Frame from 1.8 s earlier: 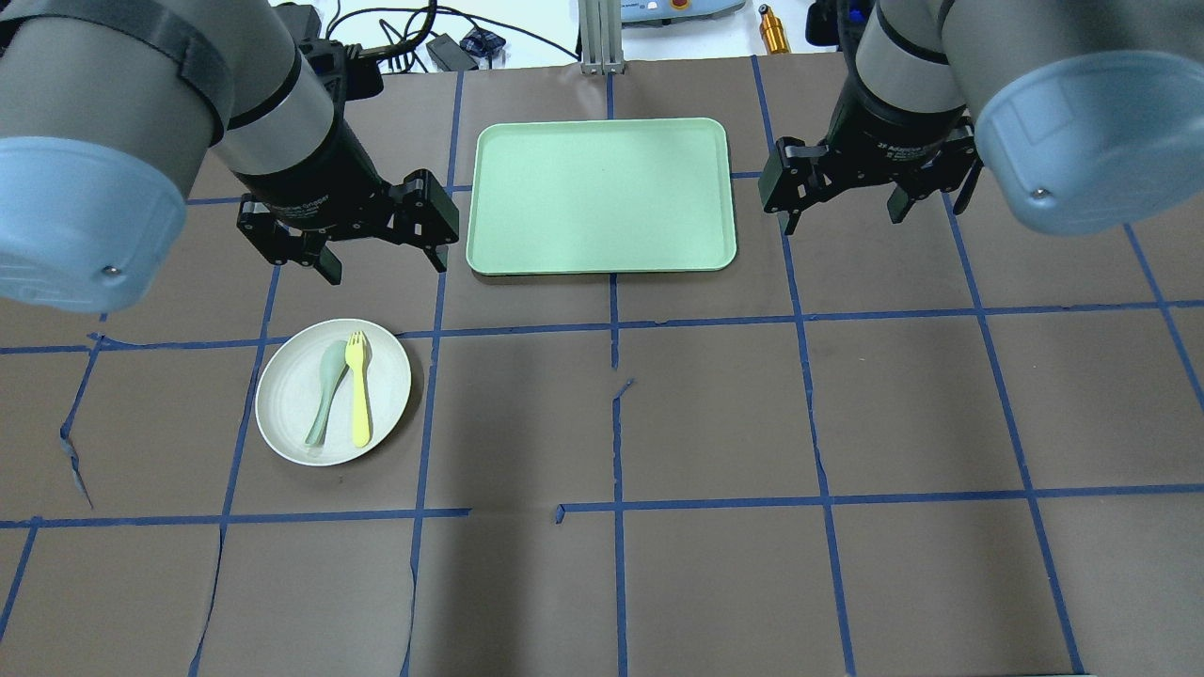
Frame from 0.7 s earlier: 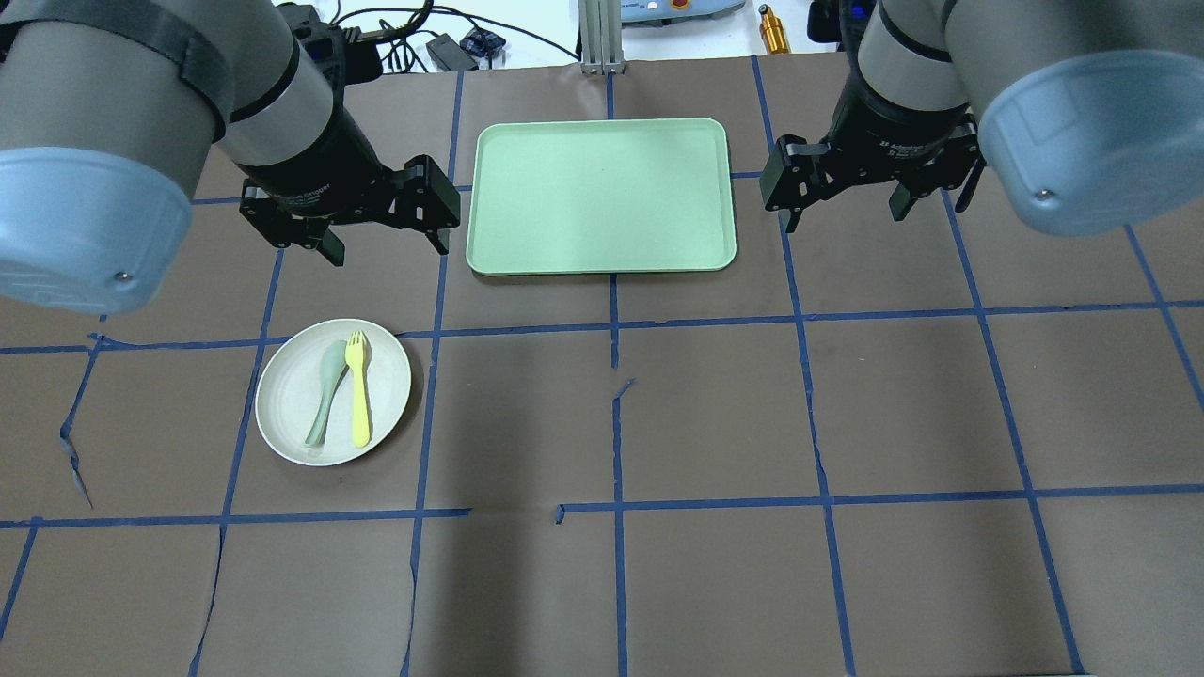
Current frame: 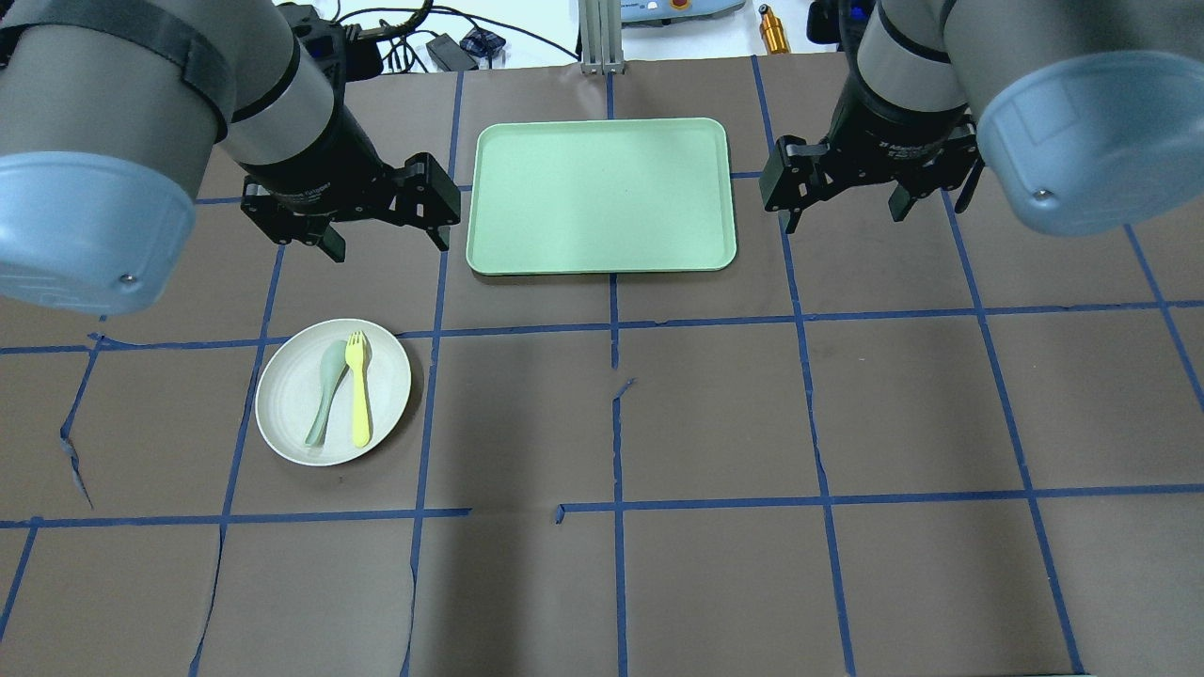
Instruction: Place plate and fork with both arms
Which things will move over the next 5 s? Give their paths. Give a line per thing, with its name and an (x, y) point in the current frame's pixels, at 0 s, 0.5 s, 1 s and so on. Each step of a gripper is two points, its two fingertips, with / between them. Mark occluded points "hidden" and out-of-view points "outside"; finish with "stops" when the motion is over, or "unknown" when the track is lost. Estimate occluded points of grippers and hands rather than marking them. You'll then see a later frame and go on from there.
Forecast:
white round plate: (333, 391) (333, 391) (333, 391) (333, 391) (333, 391) (333, 391) (338, 391) (344, 387) (384, 309) (489, 224) (572, 189)
yellow fork: (359, 387) (359, 387) (359, 387) (359, 387) (359, 387) (359, 387) (363, 388) (368, 386) (408, 309) (508, 227) (585, 195)
pale green spoon: (327, 389) (327, 389) (327, 389) (327, 389) (327, 389) (327, 389) (331, 390) (336, 387) (376, 311) (478, 229) (559, 197)
robot's left gripper: (346, 252)/(440, 240) (346, 253)/(440, 241) (346, 256)/(440, 243) (295, 289)/(379, 279) (242, 371)/(310, 365) (245, 404)/(300, 398) (262, 403)/(292, 399) (274, 394)/(279, 394) (303, 318)/(306, 317) (421, 226)/(423, 225) (505, 193)/(507, 192)

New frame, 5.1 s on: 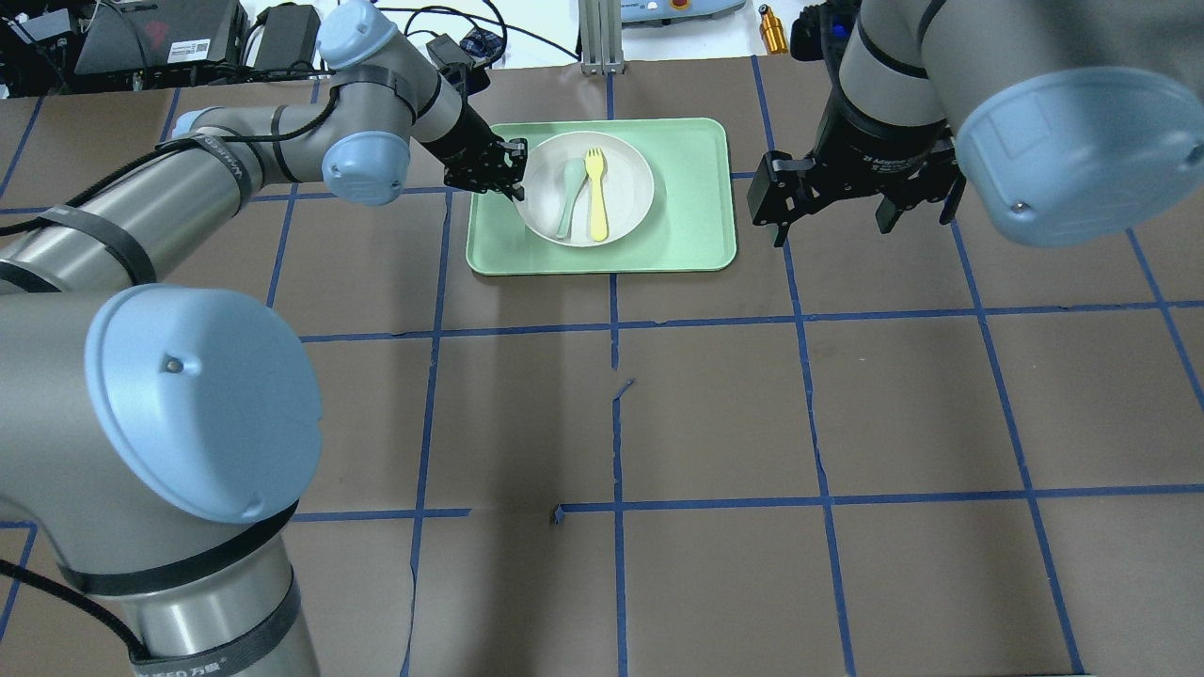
robot's left gripper: (513, 193)/(515, 192) (522, 200)/(526, 199) (446, 214)/(494, 206) (365, 223)/(444, 215) (328, 249)/(419, 241) (318, 266)/(412, 257) stops
robot's right gripper: (780, 236)/(878, 224) (780, 235)/(878, 224) (780, 234)/(878, 223) (780, 234)/(878, 223) (780, 234)/(877, 223) (778, 231)/(874, 220) (687, 180)/(773, 175) (588, 175)/(655, 177) (587, 215)/(644, 214) (597, 232)/(639, 230) (603, 232)/(632, 231)

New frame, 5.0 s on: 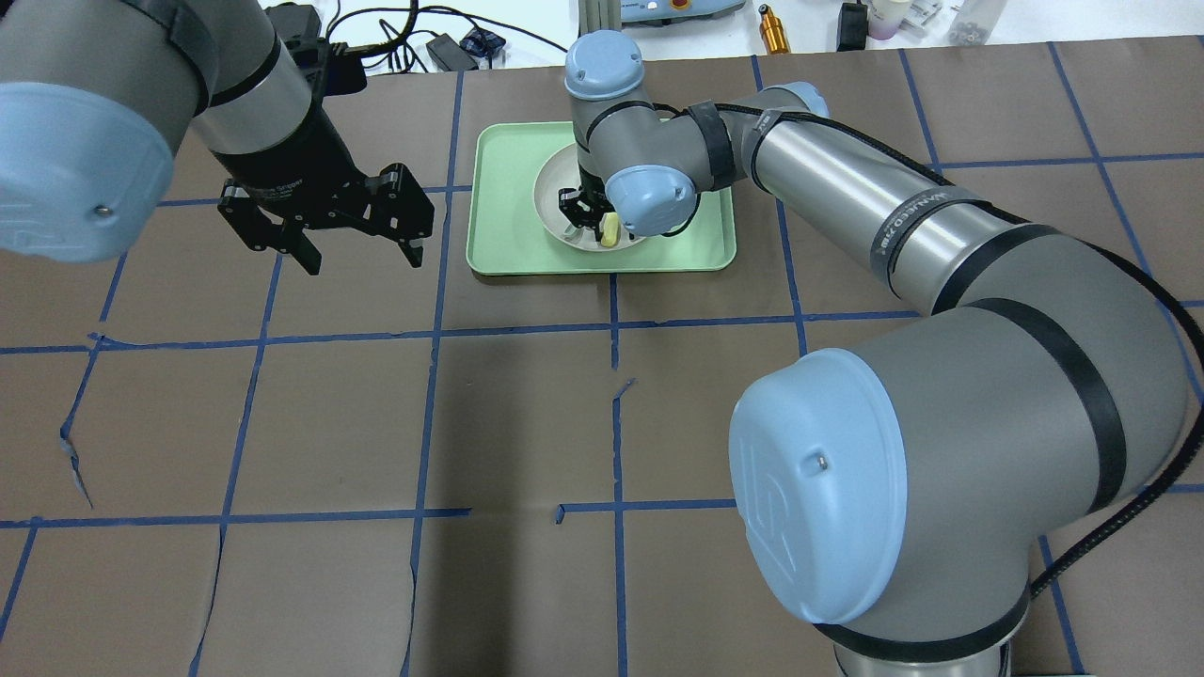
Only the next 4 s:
yellow fork: (608, 199) (626, 185) (644, 171) (671, 176) (701, 197) stops
robot's right gripper: (602, 232)/(633, 231) (610, 229)/(625, 228) (620, 207)/(636, 206) (685, 198)/(701, 196) (700, 229)/(716, 226) (690, 216)/(735, 210) (736, 157)/(814, 147) (789, 161)/(886, 150) (794, 203)/(893, 196)

